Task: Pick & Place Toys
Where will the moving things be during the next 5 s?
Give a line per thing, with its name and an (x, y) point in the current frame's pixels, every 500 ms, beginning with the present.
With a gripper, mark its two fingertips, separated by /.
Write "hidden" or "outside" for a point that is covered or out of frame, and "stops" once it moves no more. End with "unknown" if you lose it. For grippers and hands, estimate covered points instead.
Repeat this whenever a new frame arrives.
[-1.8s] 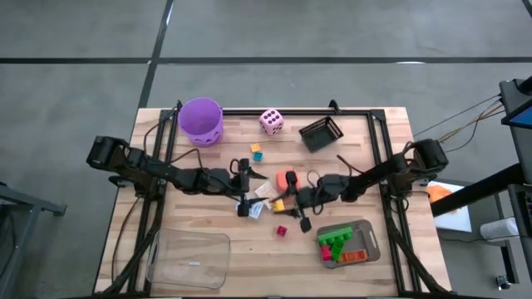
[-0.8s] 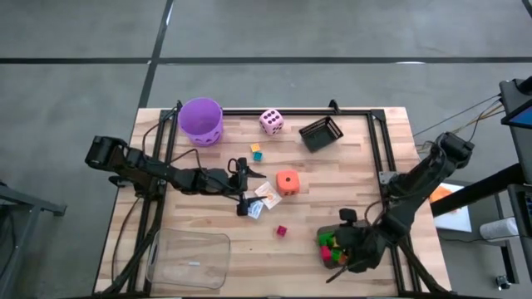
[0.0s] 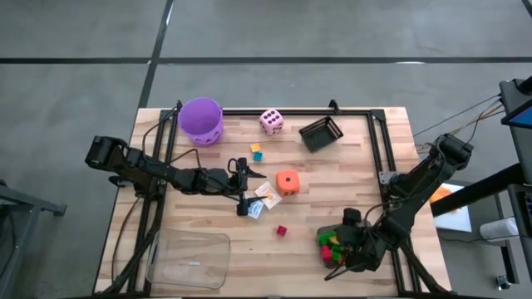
small red block: (282, 231) (282, 231) (282, 231) (282, 231) (282, 231) hidden hidden hidden hidden hidden (258, 244)
robot's left gripper: (266, 178)/(267, 197) (266, 178)/(267, 197) (266, 178)/(267, 197) (265, 177)/(266, 195) (252, 168)/(255, 187) (246, 167)/(248, 186) stops
robot's right gripper: (334, 250)/(334, 232) (317, 244)/(317, 228) (298, 243)/(298, 226) (285, 236)/(285, 221) (280, 237)/(280, 223) (282, 237)/(283, 224) (281, 236)/(282, 223) (282, 238)/(283, 225) (280, 237)/(281, 224) (280, 233)/(281, 227) (268, 240)/(267, 234)

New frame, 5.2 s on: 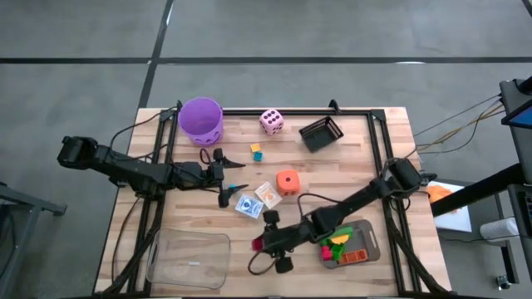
small red block: (258, 244) (266, 251) (295, 243) (332, 245) (348, 246) hidden hidden hidden (354, 243) stops
robot's left gripper: (246, 166)/(248, 185) (246, 166)/(248, 185) (245, 167)/(248, 185) (245, 167)/(248, 185) (245, 166)/(248, 185) (245, 166)/(248, 185) (245, 166)/(248, 185) (245, 167)/(248, 185) (242, 166)/(248, 183) (237, 174)/(235, 191) (234, 179)/(231, 195)
robot's right gripper: (257, 249)/(255, 242) (264, 255)/(262, 248) (294, 249)/(291, 241) (338, 249)/(338, 242) (351, 251)/(352, 245) (350, 257)/(352, 238) (321, 262)/(319, 237) (313, 247)/(305, 223) (332, 217)/(326, 196) stops

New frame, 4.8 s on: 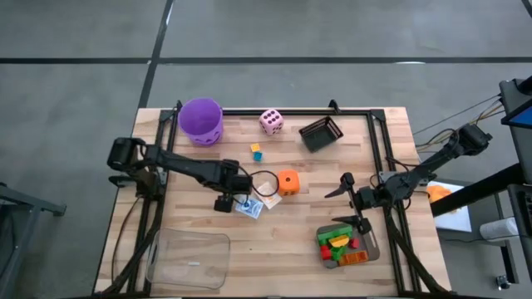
small blue block: hidden hidden hidden hidden (270, 178) (276, 180) (279, 185) (286, 189) (285, 188) (286, 187) (294, 208)
robot's left gripper: (233, 178)/(230, 195) (237, 180)/(235, 194) (236, 185)/(235, 190) (239, 183)/(239, 187) (270, 173)/(270, 179) (276, 179)/(277, 184) (278, 184)/(278, 189) (286, 186)/(286, 192) (285, 186)/(285, 192) (285, 186)/(285, 192) (259, 178)/(258, 194)
robot's right gripper: (331, 218)/(325, 198) (330, 219)/(324, 198) (329, 220)/(323, 199) (328, 220)/(322, 200) (320, 213)/(317, 192) (292, 197)/(293, 177) (284, 193)/(286, 174) (283, 195)/(284, 175) (283, 192)/(284, 179) (283, 191)/(283, 187) (286, 200)/(286, 196)

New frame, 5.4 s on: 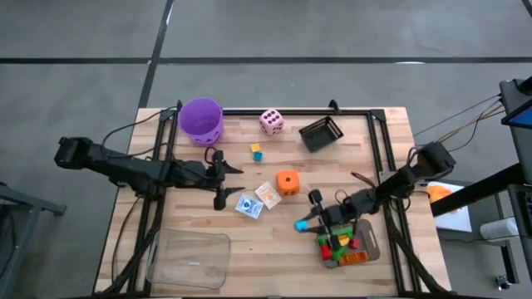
small blue block: (301, 225) (330, 236) hidden hidden hidden (333, 258) stops
robot's left gripper: (244, 172)/(245, 187) (243, 170)/(245, 185) (243, 170)/(245, 185) (243, 170)/(245, 185) (244, 169)/(246, 184) (244, 170)/(246, 184) (256, 161)/(262, 173) (256, 149)/(266, 158) stops
robot's right gripper: (299, 230)/(297, 225) (330, 239)/(330, 235) (353, 246)/(353, 242) (352, 251)/(353, 238) (330, 260)/(329, 241) (320, 262)/(313, 243) (342, 219)/(336, 201) (339, 217)/(334, 200) (335, 220)/(331, 203) stops

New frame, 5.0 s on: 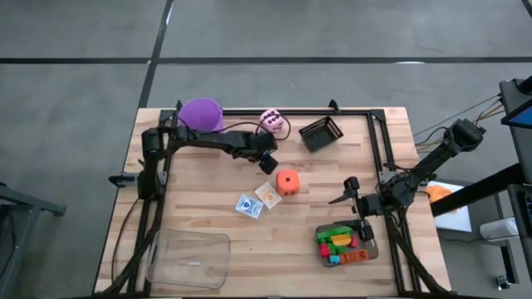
small yellow block: hidden hidden hidden hidden hidden hidden hidden hidden (280, 175) (282, 183) (283, 190)
robot's left gripper: (256, 152)/(266, 160) (262, 151)/(271, 159) (261, 152)/(270, 160) (259, 145)/(267, 154) (251, 142)/(260, 151) (251, 142)/(258, 150) (252, 145)/(255, 147) (259, 146)/(262, 150) (281, 175)/(282, 180) (282, 189)/(282, 195) (283, 193)/(283, 199)
robot's right gripper: (333, 222)/(329, 204) (333, 222)/(329, 204) (333, 222)/(329, 204) (333, 222)/(329, 204) (333, 222)/(329, 204) (333, 222)/(329, 204) (333, 222)/(329, 204) (331, 223)/(327, 206) (314, 212)/(313, 196) (289, 203)/(289, 187) (287, 205)/(286, 189)

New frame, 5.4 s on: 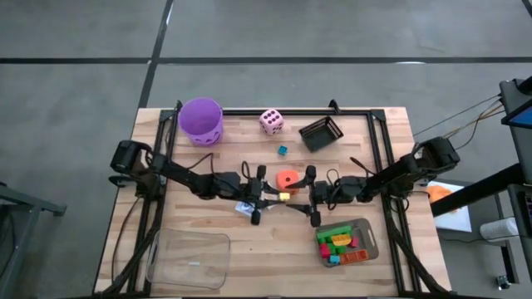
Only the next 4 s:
small yellow block: (284, 196) (287, 197) (287, 198) (286, 200) (292, 220) (306, 242) (328, 246) (336, 244) (335, 238)
robot's left gripper: (285, 197)/(285, 202) (289, 198)/(288, 203) (288, 198)/(288, 203) (285, 199)/(283, 211) (280, 195)/(277, 213) (274, 192)/(272, 209) (273, 190)/(272, 207) (273, 188)/(272, 205) (260, 185)/(257, 204)
robot's right gripper: (286, 204)/(285, 188) (286, 203)/(285, 188) (284, 202)/(283, 195) (284, 204)/(284, 199) (290, 220)/(288, 215) (301, 249)/(300, 244) (330, 244)/(330, 239) (340, 248)/(340, 242) (339, 253)/(339, 237)

